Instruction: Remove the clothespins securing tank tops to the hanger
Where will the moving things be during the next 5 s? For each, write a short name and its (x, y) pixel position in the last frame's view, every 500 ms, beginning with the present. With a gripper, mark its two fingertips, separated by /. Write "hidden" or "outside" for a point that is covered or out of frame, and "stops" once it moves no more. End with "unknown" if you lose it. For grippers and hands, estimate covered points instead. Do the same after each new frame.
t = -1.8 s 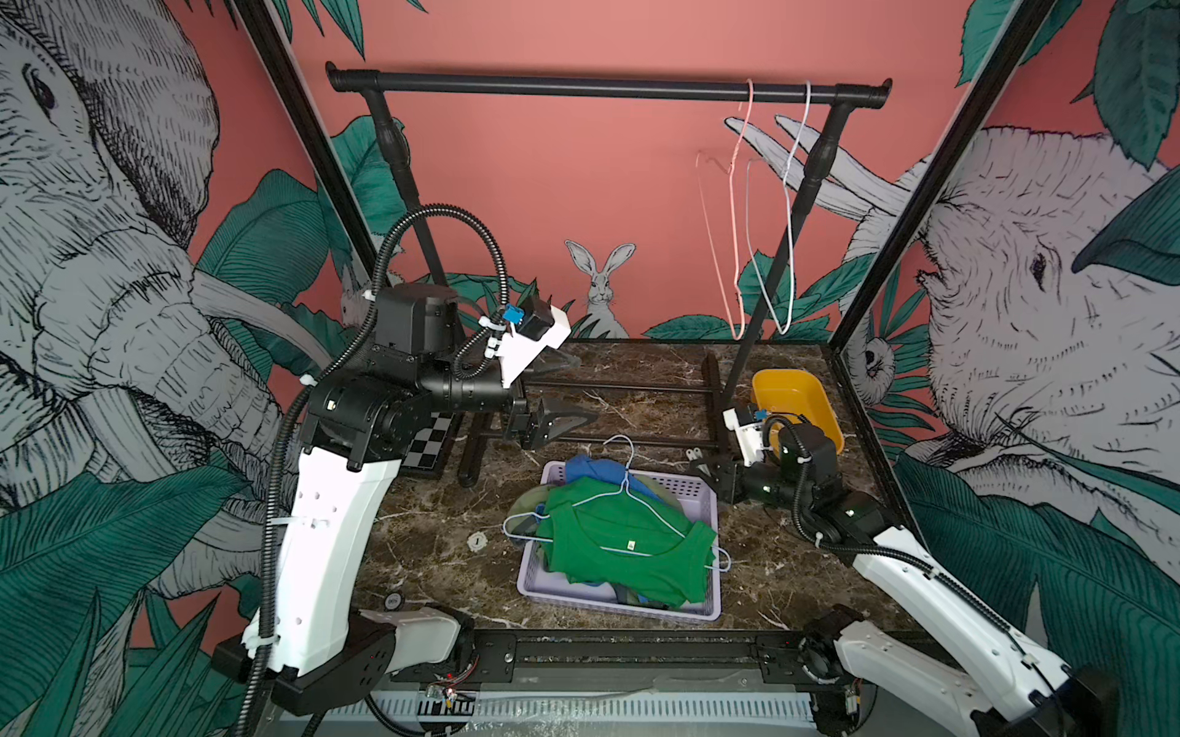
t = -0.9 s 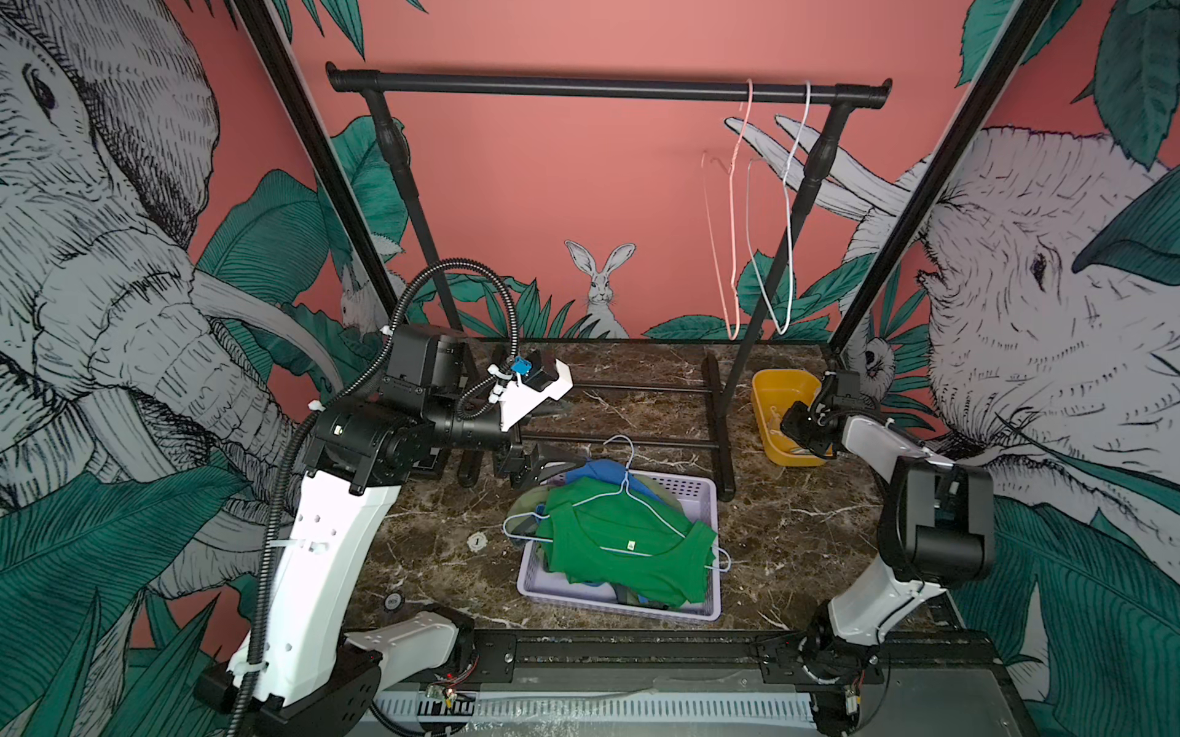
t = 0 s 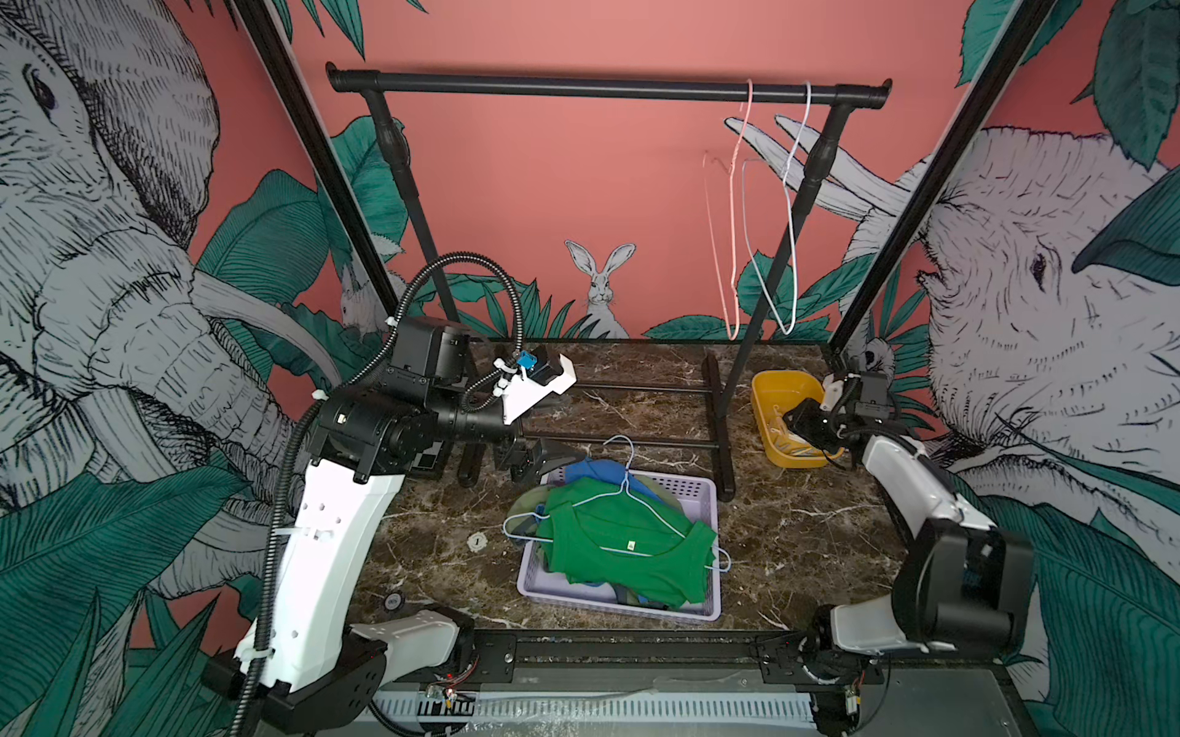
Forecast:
light blue wire hanger: (618, 518) (618, 518) (618, 518) (618, 518) (619, 519) (619, 519) (643, 506) (662, 483) (657, 469) stops
green tank top: (625, 544) (625, 544) (625, 544) (625, 544) (625, 544) (625, 544) (627, 537) (630, 525) (627, 516) stops
left gripper: (572, 407)/(584, 455) (573, 405)/(586, 455) (573, 409)/(586, 458) (573, 410)/(584, 459) (571, 409)/(581, 459) (570, 407)/(579, 459) (557, 395)/(569, 433) (553, 401)/(564, 433) (560, 419)/(572, 448) (564, 426)/(576, 448) (567, 431)/(576, 440)
right gripper: (791, 409)/(784, 424) (688, 463)/(687, 479) (640, 485)/(638, 499) (628, 474)/(628, 489) (627, 476)/(627, 487) (625, 477)/(625, 485) (647, 463)/(647, 471) (664, 440)/(664, 448) (659, 426)/(659, 434) stops

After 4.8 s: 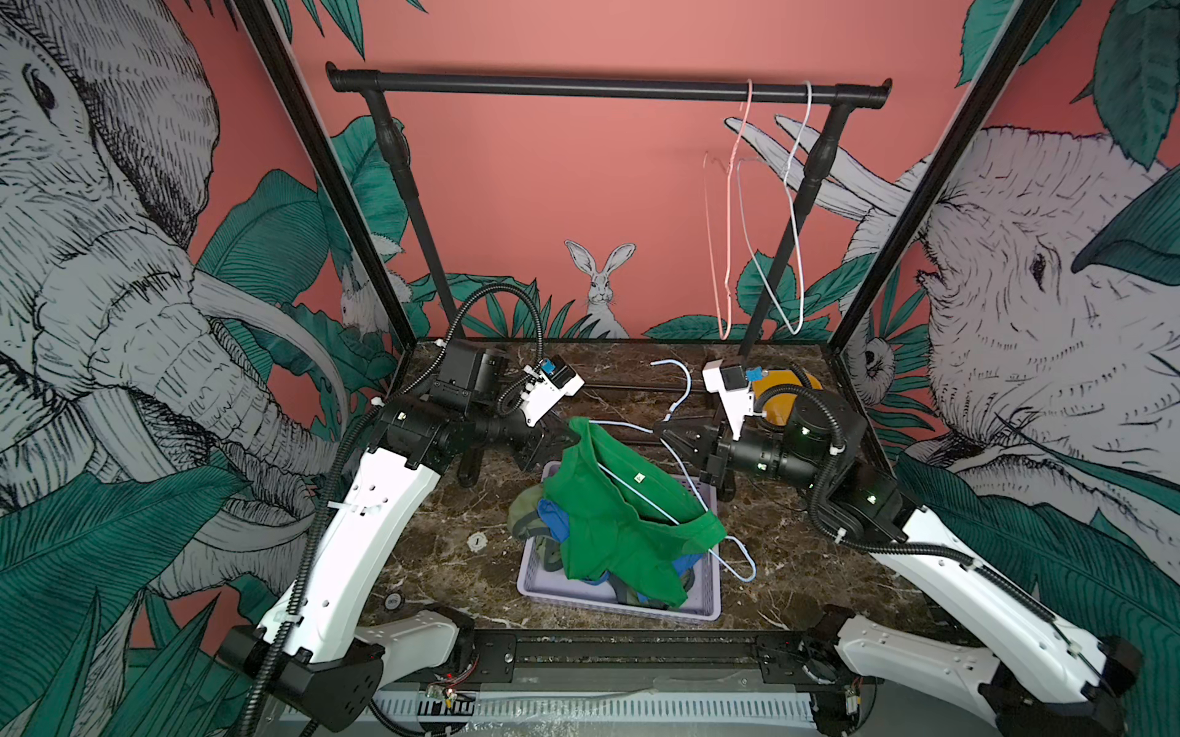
light blue wire hanger: (656, 468) (676, 483) (698, 500) (691, 496) (671, 460) (649, 422) (612, 409) (584, 385) (570, 372) (573, 380) (632, 458)
left gripper: (566, 431)/(577, 442) (561, 426)/(566, 433) (547, 415)/(551, 422) (543, 415)/(547, 420) (544, 432)/(548, 438) (548, 455)/(551, 461) (562, 481)/(566, 486) (575, 496)/(579, 501) (581, 510)/(584, 520) (570, 483)/(572, 505) (573, 426)/(576, 460)
right gripper: (656, 426)/(656, 433) (678, 443)/(678, 450) (702, 461)/(702, 468) (702, 462)/(702, 469) (689, 433)/(688, 440) (664, 398)/(662, 405) (627, 385)/(625, 391) (605, 365)/(601, 370) (590, 352)/(586, 357) (592, 354)/(588, 361) (635, 421)/(634, 429)

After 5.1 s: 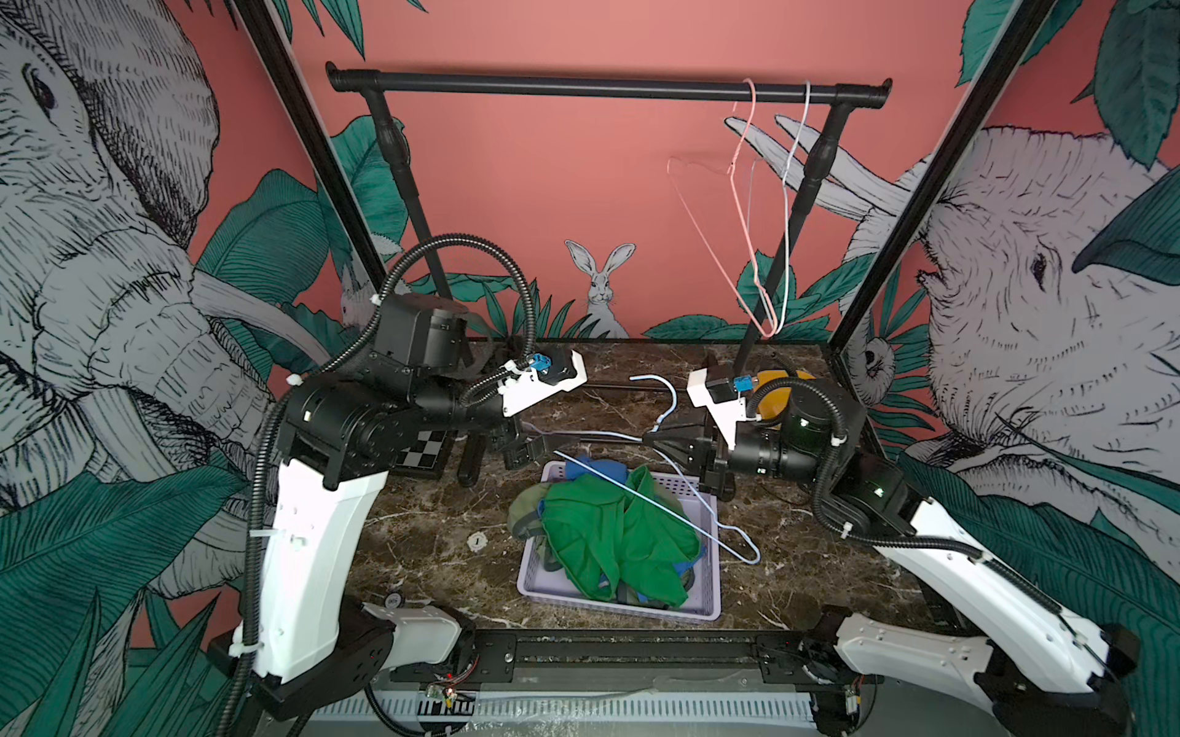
light blue wire hanger: (643, 474) (658, 481) (659, 484) (653, 476) (644, 468) (636, 462) (636, 453) (628, 415) (619, 376) (559, 315) (567, 207)
left gripper: (573, 415)/(577, 451) (577, 441)/(577, 467) (577, 456)/(577, 469) (573, 455)/(573, 464) (566, 451)/(566, 458) (560, 447)/(560, 454) (559, 437)/(559, 446) (521, 386)/(520, 411) (483, 335)/(481, 376) (476, 369)/(483, 396) (500, 389)/(497, 420)
right gripper: (643, 435)/(643, 442) (654, 442)/(654, 450) (651, 446)/(651, 455) (655, 437)/(653, 463) (680, 453)/(673, 490) (714, 485)/(703, 523) (714, 488)/(704, 512) (702, 480)/(694, 496) (690, 472)/(684, 479) (618, 408)/(613, 415) (598, 316)/(593, 324)

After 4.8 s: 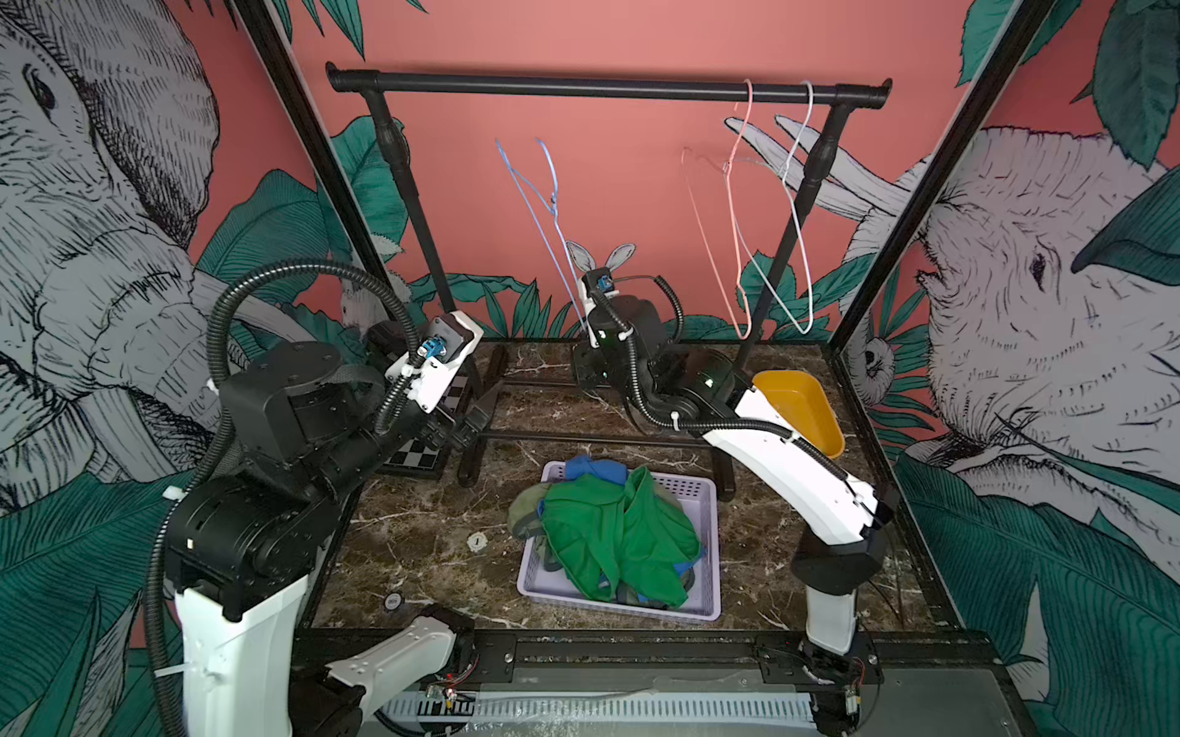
light blue wire hanger: (551, 223) (597, 175) (604, 150) (625, 157) (625, 165) (623, 183) (647, 208) (631, 201) (646, 213) (637, 203) (647, 212)
left gripper: (498, 387)/(490, 422) (503, 392)/(509, 416) (509, 389)/(517, 416) (513, 389)/(531, 405) (515, 391)/(534, 408) (519, 395)/(542, 413) (509, 389)/(524, 409) (503, 387)/(518, 405) (473, 418)/(486, 434) (489, 461)/(500, 472) (500, 462)/(507, 472)
right gripper: (588, 332)/(583, 339) (618, 286)/(612, 293) (622, 269)/(617, 276) (634, 269)/(629, 276) (635, 267)/(623, 275) (636, 263)/(619, 272) (678, 287)/(653, 291) (741, 350)/(715, 361) (711, 480)/(691, 489) (778, 469)/(758, 476) (805, 483)/(786, 490)

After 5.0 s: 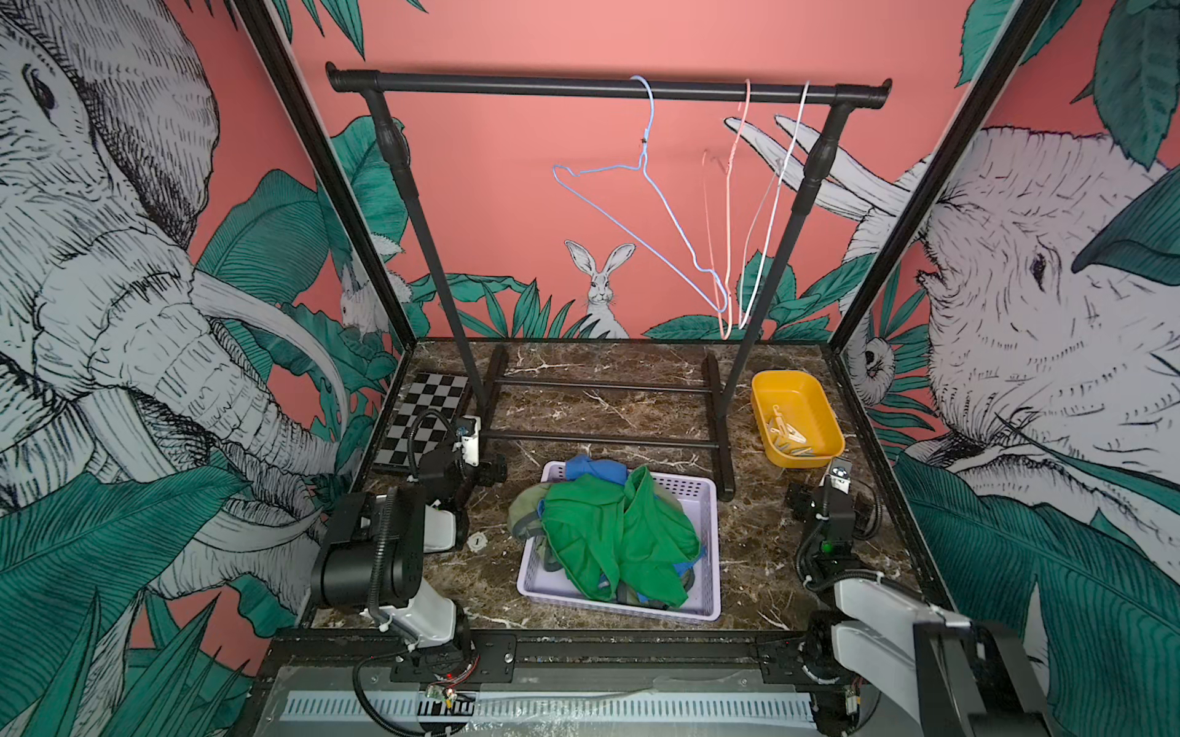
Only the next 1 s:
right gripper: (806, 485)/(787, 492) (790, 464)/(771, 468) (779, 451)/(761, 454)

